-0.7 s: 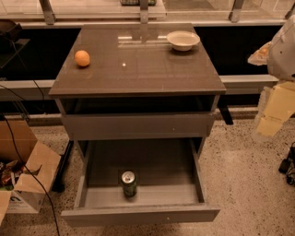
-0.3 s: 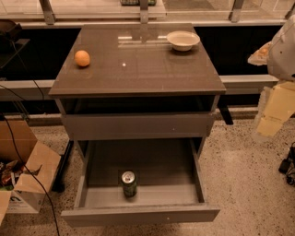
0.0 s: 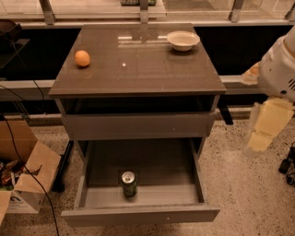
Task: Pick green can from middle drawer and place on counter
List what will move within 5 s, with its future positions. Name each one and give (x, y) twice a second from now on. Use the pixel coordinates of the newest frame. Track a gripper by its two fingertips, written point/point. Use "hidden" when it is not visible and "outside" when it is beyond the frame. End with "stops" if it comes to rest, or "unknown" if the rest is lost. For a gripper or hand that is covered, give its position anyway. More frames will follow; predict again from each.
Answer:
robot gripper: (250, 153)/(241, 79) (226, 182)/(213, 109) (205, 191)/(195, 126) (186, 192)/(184, 135) (175, 192)/(177, 140) (168, 192)/(174, 144) (160, 192)/(170, 148) (150, 193)/(162, 153) (140, 193)/(155, 158) (129, 194)/(146, 162) (121, 192)/(135, 167)

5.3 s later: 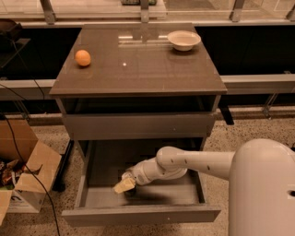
green can: (130, 184) (133, 182) (145, 179) (163, 162) (181, 146) (190, 126) (183, 98) (176, 70) (163, 53) (158, 54) (154, 55)
robot gripper: (116, 190)/(128, 171) (119, 185)/(129, 170) (133, 177)/(138, 167) (150, 160)/(154, 148) (167, 144)/(170, 129) (176, 125)/(178, 108) (168, 98)/(170, 81) (159, 71)/(162, 54) (146, 55)/(148, 38) (142, 56)/(144, 40) (138, 58)/(140, 41)

